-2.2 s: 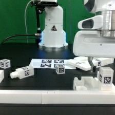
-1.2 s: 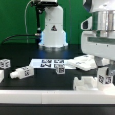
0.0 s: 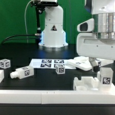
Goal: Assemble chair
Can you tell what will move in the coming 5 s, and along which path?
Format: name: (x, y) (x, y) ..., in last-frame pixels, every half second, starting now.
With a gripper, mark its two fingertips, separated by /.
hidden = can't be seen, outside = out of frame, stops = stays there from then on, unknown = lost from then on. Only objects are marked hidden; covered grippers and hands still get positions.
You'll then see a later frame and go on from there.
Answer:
white chair seat: (92, 86) (92, 86) (92, 86) (91, 85) (87, 84) (85, 83) (85, 84) stops
white chair leg: (106, 80) (106, 80) (104, 79) (104, 79) (102, 79) (99, 79) (97, 79) stops
gripper: (98, 72)/outside (96, 75)/outside (100, 75)/(110, 76) (102, 73)/(106, 75) (103, 73)/(104, 76) (102, 74)/(101, 76) (100, 62)/(100, 66) (99, 57)/(99, 61) (93, 56)/(96, 58) (83, 55)/(89, 56) (62, 56)/(71, 57)

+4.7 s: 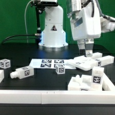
white chair leg: (23, 73) (23, 73) (23, 73) (23, 73) (23, 73) (23, 73) (23, 73) (23, 73) (23, 73) (24, 71) (25, 69)
gripper: (82, 55)/(88, 56) (59, 57)/(69, 59) (45, 60)/(57, 61) (39, 62)/(55, 64) (37, 65)/(57, 65) (36, 66)/(53, 64) (34, 67)/(48, 63) (30, 69)/(32, 61) (27, 71)/(22, 62) (24, 75)/(20, 66) (22, 72)/(21, 68)

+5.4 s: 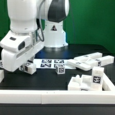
white chair leg: (27, 67) (27, 69) (26, 70) (26, 70) (26, 70) (26, 70) (26, 70) (29, 66) (38, 57) (53, 54) (60, 56)
gripper: (24, 69)/(28, 66) (23, 69)/(30, 67) (23, 71)/(30, 70) (18, 70)/(35, 69) (19, 68)/(36, 66) (16, 70)/(34, 69) (17, 71)/(34, 72) (22, 72)/(30, 72) (35, 58)/(43, 58) (41, 57)/(50, 57) (52, 48)/(61, 49)

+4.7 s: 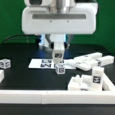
white chair seat: (85, 84) (85, 84) (85, 84) (85, 84) (86, 84) (85, 84) (85, 84) (85, 84) (86, 85) (88, 85) (89, 85)
white chair leg: (97, 79) (97, 79) (97, 79) (97, 79) (98, 79) (97, 78) (97, 78) (98, 79) (98, 79) (100, 79) (101, 78)
white chair leg: (58, 53) (62, 58) (66, 62) (71, 67) (76, 71) (76, 75) (76, 75) (75, 75) (76, 75) (77, 75) (79, 76)
gripper: (53, 50)/(62, 50) (51, 49)/(61, 50) (69, 53)/(79, 53) (68, 59)/(78, 59) (73, 63)/(83, 63) (72, 67)/(82, 67) (72, 68)/(82, 68) (64, 68)/(85, 68) (67, 70)/(88, 70) (74, 70)/(84, 71) (79, 71)/(84, 74)

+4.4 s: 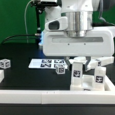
white chair seat: (87, 85) (89, 85) (90, 85) (91, 85) (91, 85) (92, 85) stops
white chair leg: (100, 79) (101, 79) (103, 78) (104, 78) (105, 78) (105, 78) (105, 79) stops
white chair leg: (77, 75) (78, 76) (80, 76) (81, 77) (82, 77) (81, 77) (81, 78) (82, 79) stops
gripper: (72, 70)/(84, 70) (79, 71)/(85, 73) (79, 71)/(85, 74) (72, 72)/(93, 73) (71, 72)/(94, 71) (78, 72)/(87, 72) (83, 72)/(87, 75) (78, 72)/(90, 75) (72, 73)/(95, 74) (74, 74)/(92, 73) (79, 73)/(88, 74)

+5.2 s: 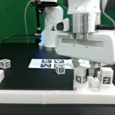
gripper: (81, 73)/(89, 74) (85, 73)/(88, 76) (88, 74)/(88, 78) (79, 72)/(93, 78) (75, 75)/(97, 77) (79, 76)/(89, 77) (83, 74)/(87, 77) (84, 74)/(84, 78) (84, 68)/(87, 74) (86, 65)/(91, 72) (82, 60)/(98, 64)

